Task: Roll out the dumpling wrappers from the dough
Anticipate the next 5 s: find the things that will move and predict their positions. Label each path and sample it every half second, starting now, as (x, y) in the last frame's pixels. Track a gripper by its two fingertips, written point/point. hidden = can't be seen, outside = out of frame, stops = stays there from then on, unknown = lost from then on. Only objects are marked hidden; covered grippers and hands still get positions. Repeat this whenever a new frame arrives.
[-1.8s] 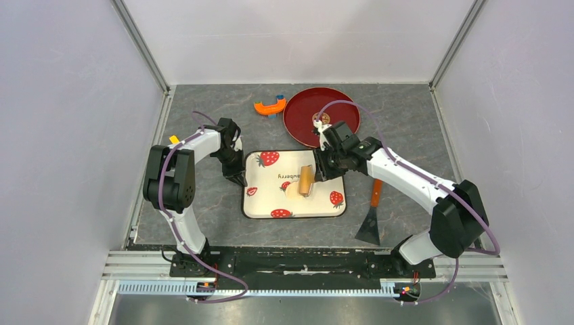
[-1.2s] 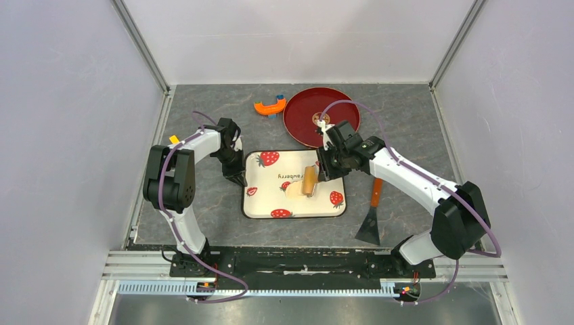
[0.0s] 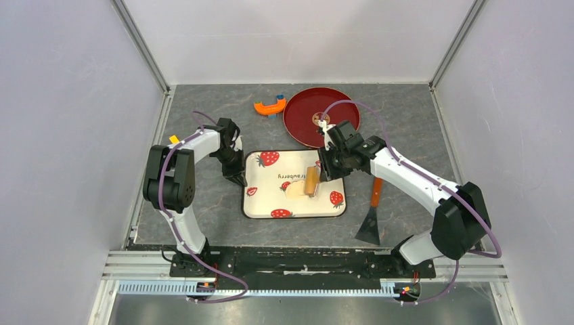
wooden dough roller: (320, 178) (322, 178) (335, 177) (330, 174) (322, 171) (309, 173) (305, 176) (303, 175) stops
robot's right gripper: (326, 181)/(332, 179) (327, 181)/(333, 178) (337, 177)/(344, 175) (339, 177)/(346, 174) (322, 167)/(328, 164) (310, 170)/(315, 166) (308, 175)/(313, 170) stops

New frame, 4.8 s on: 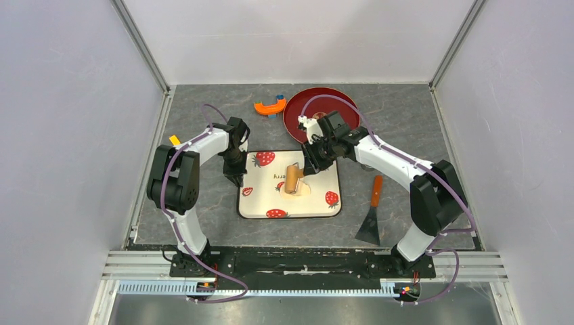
wooden dough roller: (301, 175) (300, 174) (303, 170) (307, 165) (303, 167) (297, 170) (289, 174) (282, 177) (286, 176) (290, 177) (289, 180)
robot's right gripper: (307, 176)/(312, 173) (304, 175)/(309, 171) (306, 171)/(312, 166) (312, 165)/(317, 161) (300, 168)/(305, 164) (299, 173)/(304, 169) (292, 173)/(297, 169) (285, 178)/(290, 174) (278, 167)/(282, 163) (298, 179)/(303, 175) (298, 181)/(303, 177)

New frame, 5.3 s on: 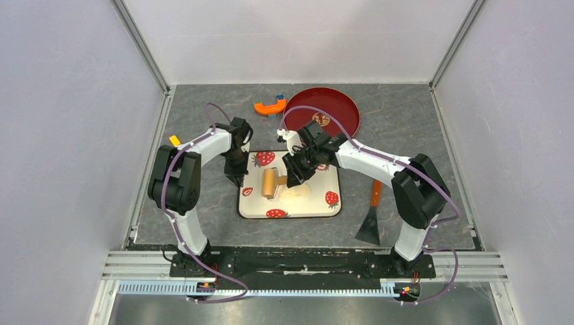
strawberry-print tray: (290, 184) (290, 184) (291, 185) (293, 188) (295, 191) (299, 193) (300, 194) (302, 194) (306, 193) stops
pale dough piece: (295, 189) (295, 189) (296, 190) (298, 193) (301, 196) (303, 198) (305, 199) (306, 199) (311, 198) stops
wooden dough roller: (281, 181) (284, 176) (301, 162) (333, 146) (365, 130) (382, 135) (383, 143) (382, 149) stops
robot's left gripper: (241, 186)/(242, 186) (241, 186)/(242, 186) (242, 186)/(242, 186) (249, 188)/(249, 188) (249, 188)/(249, 188) (249, 188)/(250, 188) (253, 189)/(253, 189) (253, 189)/(253, 189) (258, 192)/(258, 192) stops
robot's right gripper: (291, 185)/(295, 181) (289, 182)/(294, 178) (309, 157)/(314, 155) (356, 138)/(362, 138) (373, 127)/(378, 128) (390, 131)/(396, 134) (386, 144)/(392, 147) (388, 152)/(399, 157) (387, 152)/(404, 159) (380, 151)/(398, 159) (375, 158)/(382, 160)

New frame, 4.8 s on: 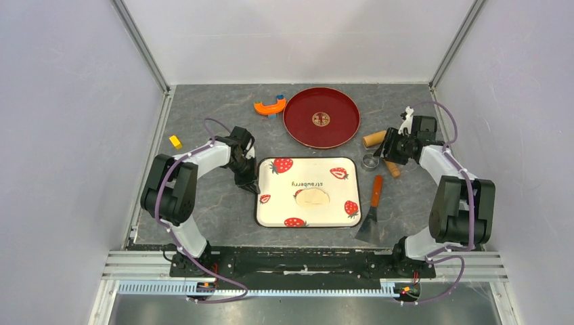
metal ring cutter: (370, 162) (370, 162) (370, 161) (369, 155) (357, 155) (326, 166) (313, 178) (311, 190) (312, 194) stops
robot's right gripper: (375, 155)/(386, 158) (376, 164)/(379, 165) (378, 161)/(378, 161) (380, 151)/(380, 151) (366, 153)/(367, 153) (332, 160)/(333, 160) (317, 173)/(318, 173) (318, 185)/(318, 184) (318, 186)/(318, 186) (319, 188)/(319, 188) (320, 191)/(320, 191)

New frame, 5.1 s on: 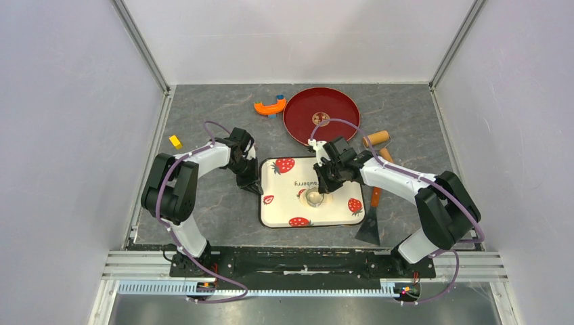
robot's left gripper: (262, 193)/(262, 193) (262, 193)/(262, 193) (262, 193)/(262, 193) (262, 193)/(262, 193) (257, 194)/(262, 193) (264, 176)/(271, 176) (293, 186)/(298, 186) (301, 194)/(306, 194) (303, 196)/(306, 195) stops
robot's right gripper: (320, 191)/(320, 190) (318, 188)/(319, 188) (318, 189)/(319, 189) (318, 189)/(319, 188) (314, 189)/(323, 183) (313, 183)/(328, 177) (323, 190)/(329, 190) (321, 192)/(326, 191) (321, 193)/(323, 193) stops

